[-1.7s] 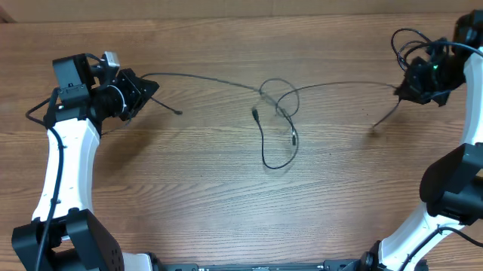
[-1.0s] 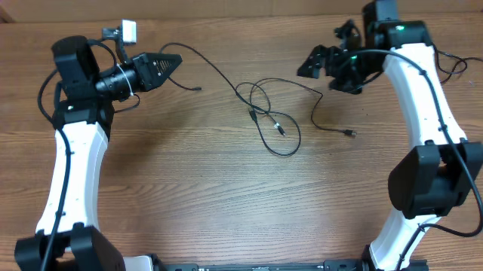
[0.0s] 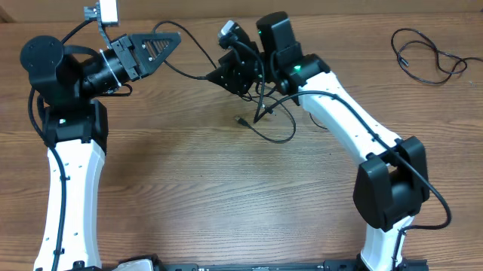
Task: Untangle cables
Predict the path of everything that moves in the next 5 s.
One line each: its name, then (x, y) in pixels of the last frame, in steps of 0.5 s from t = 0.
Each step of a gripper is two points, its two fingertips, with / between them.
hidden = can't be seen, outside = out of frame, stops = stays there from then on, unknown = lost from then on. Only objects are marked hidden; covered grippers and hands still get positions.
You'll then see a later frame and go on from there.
long black cable: (224, 83) (211, 69) (201, 61) (200, 67) (195, 88) (198, 105) (219, 99) stops
thin short black cable: (296, 102) (302, 98) (327, 95) (365, 94) (373, 100) (371, 104) (371, 104) (371, 104) (371, 104) (376, 105) (420, 111)
robot's left gripper: (180, 37)/(180, 37) (164, 37)/(164, 37) (84, 46)/(84, 46) (63, 58)/(63, 58) (59, 72)/(59, 72) (118, 80)/(118, 79) (224, 79)/(231, 79) (219, 106)/(247, 98) (214, 116)/(243, 107) stops
robot's right gripper: (210, 76)/(219, 63) (246, 83)/(252, 80) (324, 82)/(332, 82) (386, 92)/(396, 95) (393, 93)/(422, 104) (373, 87)/(401, 99) (364, 88)/(392, 100) (365, 86)/(392, 101) (366, 102)/(394, 118) (385, 119)/(385, 119) outside

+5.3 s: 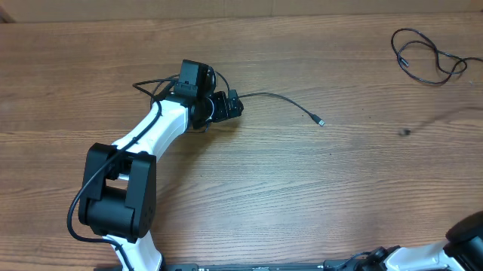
thin short black cable: (451, 117) (472, 153) (481, 158) (481, 158) (481, 158) (481, 158) hidden (481, 158) stops
robot's left gripper: (213, 116)/(242, 107) (213, 116)/(242, 107) (213, 116)/(242, 107) (213, 116)/(242, 107) (213, 116)/(242, 107) (213, 115)/(242, 106) (176, 83)/(195, 66) (145, 93)/(163, 73) (142, 112)/(164, 92) (142, 116)/(165, 96) (144, 120)/(167, 99)
robot's right gripper: outside outside outside outside outside (402, 62)/(425, 82) (296, 76)/(324, 79) (227, 95)/(254, 94) (217, 94)/(235, 94) (223, 102)/(236, 101) (209, 100)/(228, 101)

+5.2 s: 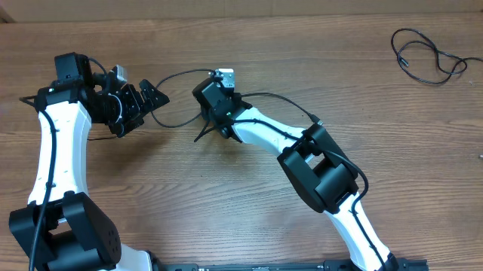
long black cable: (223, 99) (225, 99) (282, 99) (330, 98) (341, 92) (351, 86) (357, 85) (358, 84) (359, 99) (362, 110) (368, 103)
robot's left gripper: (144, 120)/(167, 99) (144, 120)/(167, 99) (153, 119)/(177, 100) (163, 120)/(190, 104) (173, 119)/(201, 104) (175, 118)/(204, 104) (171, 117)/(201, 104) stops
robot's right gripper: (211, 101)/(230, 101) (229, 113)/(229, 113) (303, 113)/(303, 113) (348, 89)/(348, 89) (379, 87)/(379, 87) (446, 28)/(446, 28) (456, 45)/(456, 45) (360, 42)/(360, 42) (364, 83)/(364, 83) (435, 140)/(435, 140) (456, 104)/(456, 104)

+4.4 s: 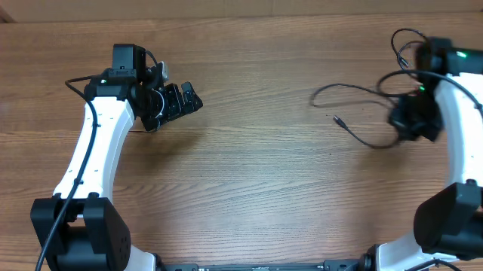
long black cable: (361, 111) (367, 104) (373, 98) (377, 93) (376, 91) (374, 88) (369, 96) (367, 104) (372, 116) (378, 125) (390, 129)
robot's right gripper: (409, 139)/(409, 139) (467, 108)/(467, 108) (413, 97)/(440, 106) (403, 97)/(425, 106) (383, 114)/(384, 115) (388, 112)/(388, 112) (375, 139)/(375, 139) (375, 150)/(375, 150) (391, 170)/(391, 170) (401, 194)/(401, 194) (464, 196)/(464, 196)

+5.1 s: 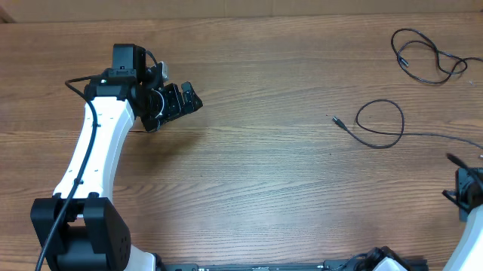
long black cable: (392, 129) (389, 127) (381, 123) (365, 113) stops
robot's right gripper: (470, 194)/(470, 194) outside (433, 122)/(433, 122) (374, 125)/(411, 121) (394, 79)/(437, 92) (386, 100)/(430, 112) (386, 103)/(430, 114) (377, 139)/(421, 141) (359, 148)/(399, 146) (357, 149)/(395, 151) (360, 149)/(397, 152)

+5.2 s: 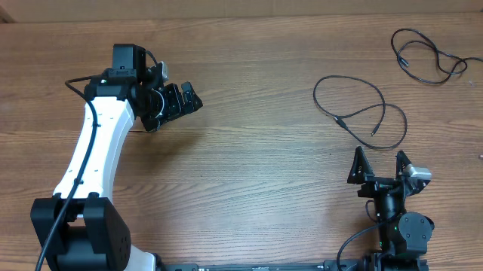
robot's left gripper: (170, 117)/(200, 103) (169, 117)/(199, 103) (166, 101)/(204, 94) (146, 144)/(187, 142) (143, 173)/(182, 174) (139, 161)/(177, 161) (140, 155)/(179, 156) (144, 157)/(184, 163) (139, 157)/(180, 162) stops

